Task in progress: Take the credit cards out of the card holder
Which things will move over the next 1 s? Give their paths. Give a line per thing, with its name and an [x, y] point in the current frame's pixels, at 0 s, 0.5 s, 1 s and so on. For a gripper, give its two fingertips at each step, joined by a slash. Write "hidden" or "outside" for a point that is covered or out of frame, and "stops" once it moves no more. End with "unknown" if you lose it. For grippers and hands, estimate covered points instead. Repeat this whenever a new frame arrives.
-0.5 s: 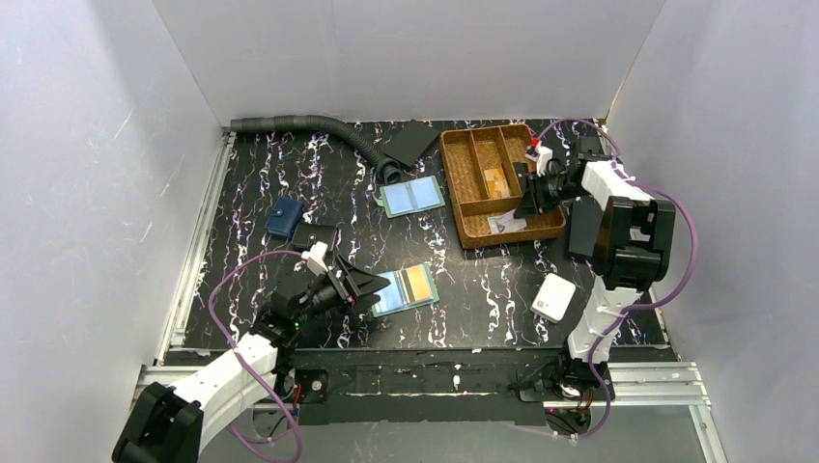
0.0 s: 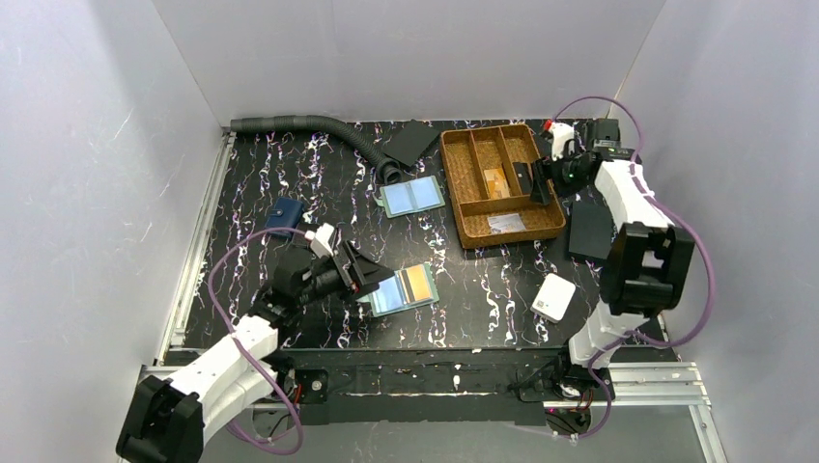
left gripper: [381, 289]/[394, 272] [340, 256]/[351, 239] [321, 256]/[331, 231]
right gripper: [532, 201]/[532, 180] [565, 180]/[558, 163] [575, 173]/[567, 152]

